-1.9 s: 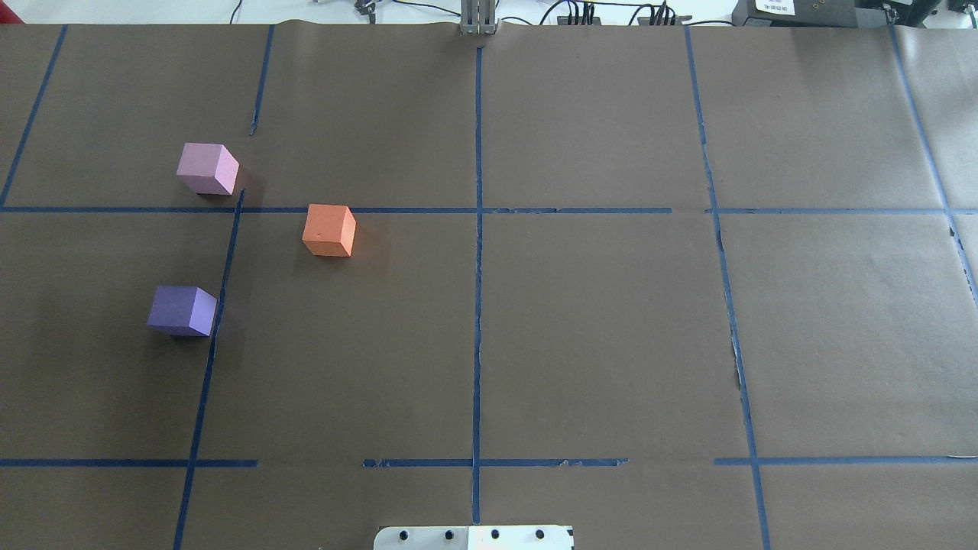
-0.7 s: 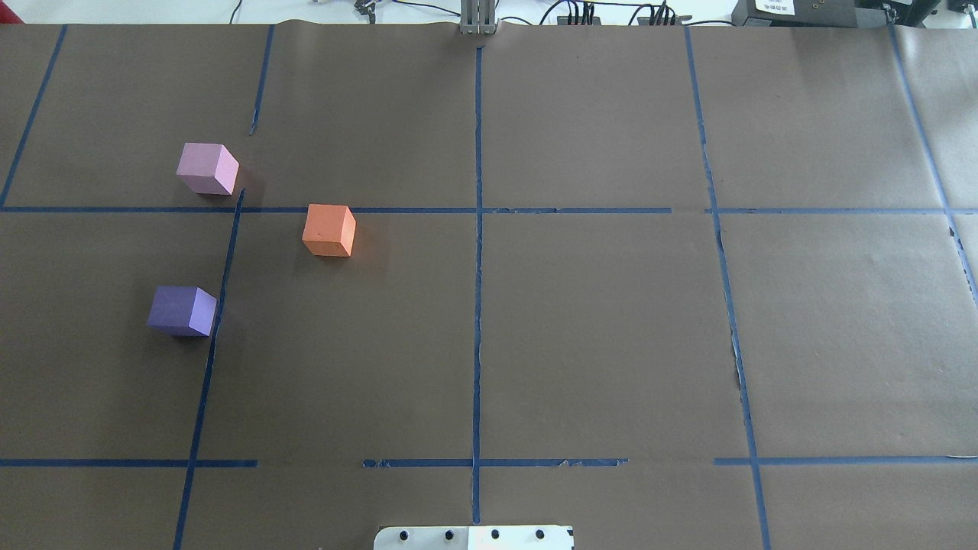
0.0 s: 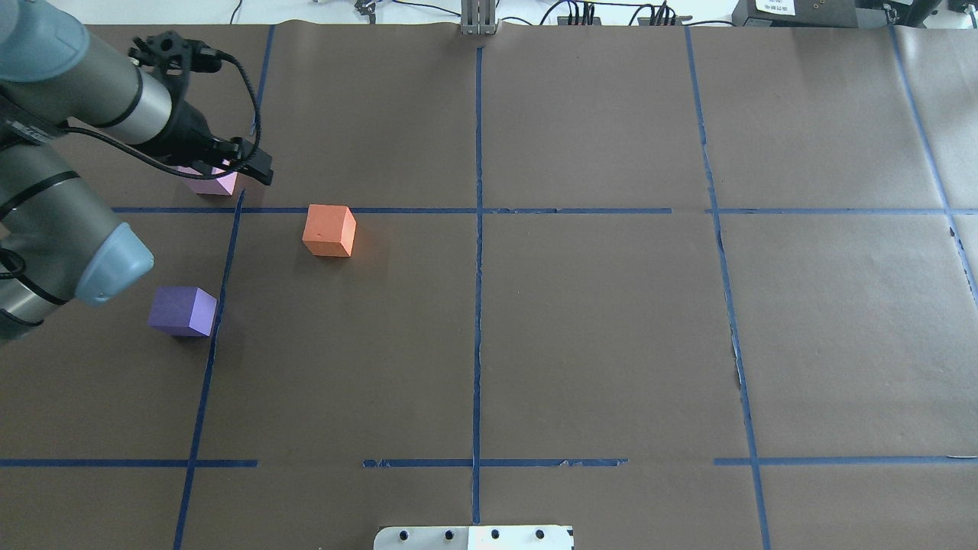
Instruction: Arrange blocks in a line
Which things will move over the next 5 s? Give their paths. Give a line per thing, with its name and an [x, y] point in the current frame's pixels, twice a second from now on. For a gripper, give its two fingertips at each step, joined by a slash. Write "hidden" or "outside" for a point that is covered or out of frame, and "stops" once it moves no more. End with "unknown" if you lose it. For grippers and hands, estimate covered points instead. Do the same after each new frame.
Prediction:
orange block: [329, 231] [329, 231] [329, 231] [329, 231] [329, 231] [329, 231] [327, 230] [272, 216] [217, 202] [202, 209] [193, 219]
robot's left gripper: [206, 169]/[260, 178] [278, 196]/[331, 204] [285, 198]/[340, 207] [292, 210]/[347, 219] [298, 224]/[351, 233] [302, 226]/[353, 235] [311, 227]/[348, 234] [293, 199]/[325, 204] [211, 191]/[244, 195] [165, 213]/[197, 217] [167, 225]/[197, 228]

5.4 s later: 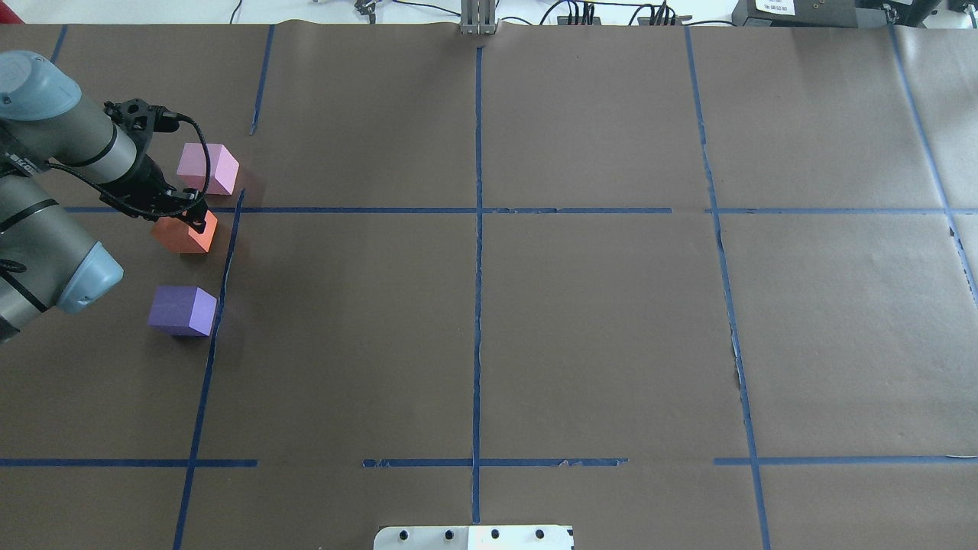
robot's left gripper: [171, 226]/[200, 229] [176, 225]/[205, 227] [177, 227]/[206, 229] [177, 228]/[207, 230] [179, 227]/[208, 229] [173, 227]/[214, 229] [168, 224]/[220, 227] [162, 207]/[215, 212] [139, 180]/[196, 185] [51, 134]/[109, 147] outside

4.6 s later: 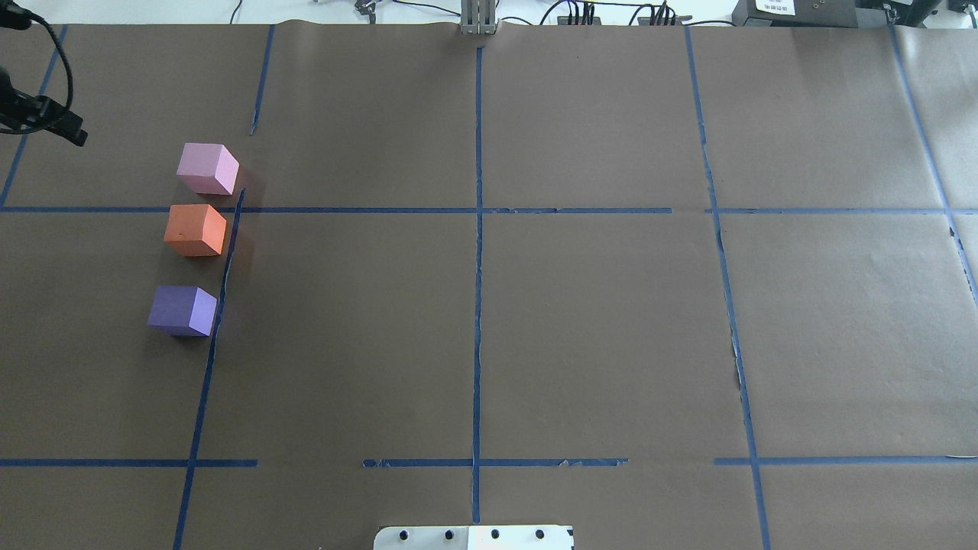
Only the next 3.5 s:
robot's left gripper: [19, 125]/[78, 140] outside outside outside outside outside outside outside

